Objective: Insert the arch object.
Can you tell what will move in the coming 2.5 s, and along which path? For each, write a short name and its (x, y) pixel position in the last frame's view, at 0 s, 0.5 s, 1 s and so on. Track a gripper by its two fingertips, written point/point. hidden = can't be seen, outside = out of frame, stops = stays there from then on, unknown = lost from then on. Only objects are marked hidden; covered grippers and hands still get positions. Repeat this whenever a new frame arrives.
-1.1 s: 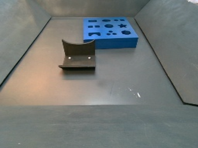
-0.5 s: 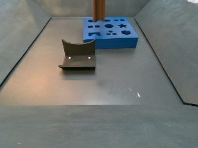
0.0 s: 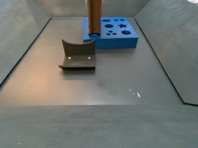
brown arch peg: (95, 15) (93, 17) (93, 18) (94, 19) (94, 20) (90, 26)
robot gripper: (87, 3)/(102, 2) (84, 6)/(100, 6) (85, 9)/(101, 8) (87, 11)/(102, 11) (87, 14)/(102, 14) (83, 20)/(97, 19)

